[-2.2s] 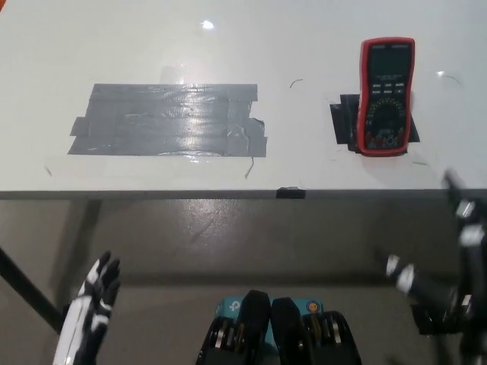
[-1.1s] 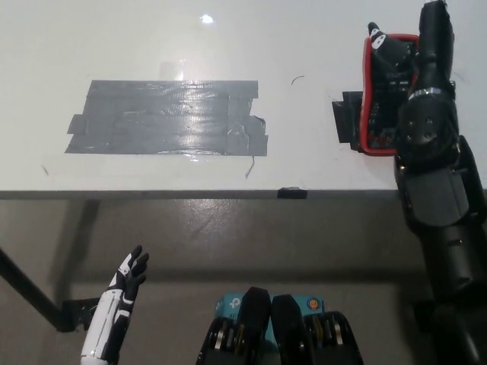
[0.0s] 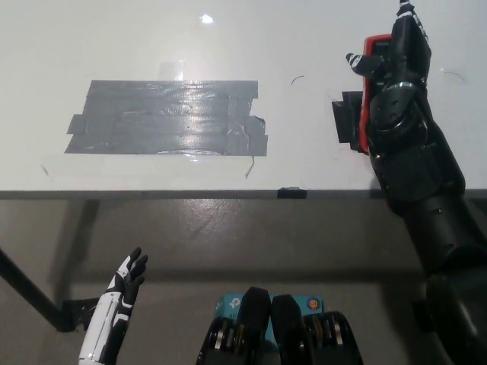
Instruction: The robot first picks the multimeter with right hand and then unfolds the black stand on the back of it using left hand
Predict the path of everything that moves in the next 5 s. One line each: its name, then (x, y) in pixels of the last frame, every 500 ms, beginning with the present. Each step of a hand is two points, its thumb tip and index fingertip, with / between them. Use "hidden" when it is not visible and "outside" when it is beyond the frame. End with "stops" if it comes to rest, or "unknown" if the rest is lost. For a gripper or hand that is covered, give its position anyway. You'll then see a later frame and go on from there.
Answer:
red multimeter with black stand: (388, 95) (388, 95) (388, 95) (389, 94) (382, 97) (368, 104) (351, 117) (350, 131) (343, 127) (327, 116) (319, 120)
left robot hand: (134, 282)/(139, 249) (133, 282)/(139, 247) (133, 282)/(139, 247) (133, 279)/(139, 244) (133, 274)/(138, 237) (131, 269)/(137, 233) (128, 250)/(136, 202) (138, 181)/(147, 112) (178, 111)/(179, 38) (232, 64)/(219, 0) (263, 63)/(243, 0)
right robot hand: (348, 56)/(403, 0) (359, 58)/(409, 0) (358, 61)/(411, 6) (361, 60)/(417, 11) (372, 53)/(421, 30) (381, 54)/(412, 61) (382, 76)/(401, 92) (394, 98)/(390, 111) (395, 88)/(374, 98) (384, 62)/(353, 67) (378, 46)/(334, 33)

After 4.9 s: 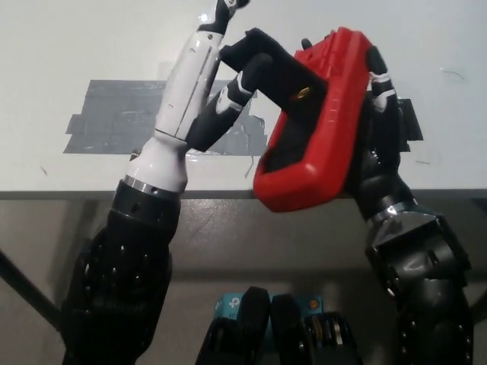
red multimeter with black stand: (314, 121) (334, 115) (340, 102) (349, 110) (353, 132) (350, 131) (357, 120) (375, 92) (403, 50) (409, 34) (411, 40)
left robot hand: (266, 56)/(248, 0) (258, 106)/(238, 0) (275, 197)/(277, 0) (259, 170)/(245, 0) (261, 159)/(236, 0) (309, 197)/(296, 9) (336, 234)/(329, 28) (339, 250)/(333, 43) (343, 265)/(333, 65) (341, 268)/(333, 78) (289, 245)/(271, 32)
right robot hand: (372, 49)/(333, 36) (398, 34)/(345, 17) (408, 22)/(362, 2) (416, 26)/(351, 5) (411, 42)/(350, 22) (408, 40)/(350, 23) (419, 30)/(356, 14) (446, 13)/(372, 3) (485, 0)/(407, 0) (485, 0)/(414, 0) (485, 0)/(418, 0)

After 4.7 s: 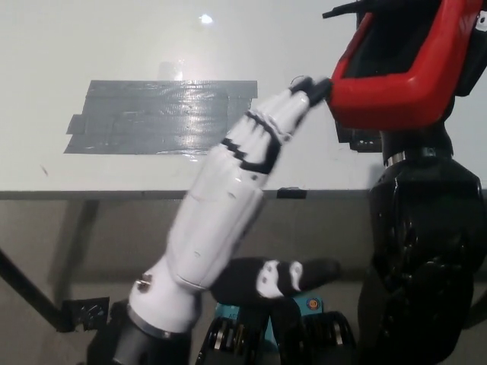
red multimeter with black stand: (409, 30) (412, 46) (370, 58) (351, 68) (375, 47) (373, 21) (384, 10) (402, 20) (406, 47) (423, 68) (415, 102)
left robot hand: (338, 267)/(330, 81) (257, 231)/(232, 0) (338, 191)/(306, 0) (365, 173)/(338, 0) (370, 187)/(352, 0) (373, 196)/(352, 4) (363, 203)/(339, 14) (314, 233)/(287, 38) (262, 277)/(238, 99) (245, 310)/(223, 158) (242, 306)/(221, 166)
right robot hand: (485, 0)/(414, 0) (485, 0)/(420, 0) (448, 0)/(381, 0) (426, 0)/(366, 0) (457, 0)/(389, 0) (458, 0)/(391, 0) (468, 0)/(405, 0) (480, 0)/(426, 0) (468, 10)/(438, 18) (471, 22)/(457, 43) (441, 47)/(457, 64)

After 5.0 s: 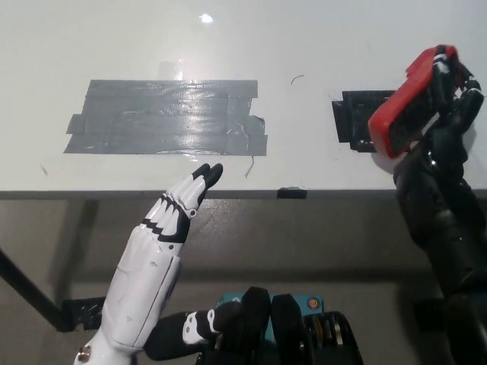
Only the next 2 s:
red multimeter with black stand: (415, 102) (392, 106) (373, 109) (370, 107) (369, 108)
left robot hand: (242, 306)/(221, 166) (239, 309)/(219, 167) (236, 313)/(218, 169) (238, 292)/(222, 161) (216, 247)/(203, 156)
right robot hand: (441, 47)/(457, 64) (410, 38)/(450, 28) (378, 22)/(444, 0) (364, 8)/(456, 0) (373, 101)/(467, 31)

